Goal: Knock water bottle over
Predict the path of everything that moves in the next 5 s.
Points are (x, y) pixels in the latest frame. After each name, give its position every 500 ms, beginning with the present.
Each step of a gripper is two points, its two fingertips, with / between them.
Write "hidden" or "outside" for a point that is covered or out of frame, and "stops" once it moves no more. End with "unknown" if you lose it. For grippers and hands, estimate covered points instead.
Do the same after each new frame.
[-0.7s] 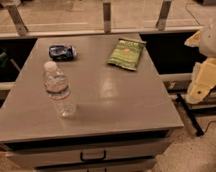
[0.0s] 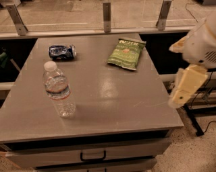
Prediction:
clear plastic water bottle: (60, 90) (60, 90) (60, 90) (60, 90) (60, 90) (60, 90) (60, 86) (62, 75) (69, 58) (75, 51) (85, 62)
robot gripper with yellow fingers: (173, 105)/(170, 49) (140, 112)/(143, 54) (108, 118)/(115, 60) (83, 123)/(93, 64) (73, 125)/(84, 67) (62, 123)/(73, 72) (56, 108)/(65, 76) (57, 89)/(64, 70) (65, 72)/(70, 54) (73, 65)/(76, 48) (85, 74)/(87, 57)

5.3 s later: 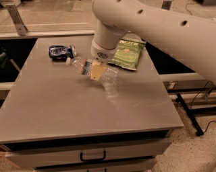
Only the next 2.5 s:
clear plastic water bottle: (93, 69) (91, 70) (88, 71) (87, 70) (91, 63) (91, 63)
robot gripper with yellow fingers: (93, 80)/(95, 64) (91, 81)/(93, 65) (88, 83)/(90, 65) (87, 84)/(89, 61) (87, 86)/(91, 46) (101, 77)/(105, 35)

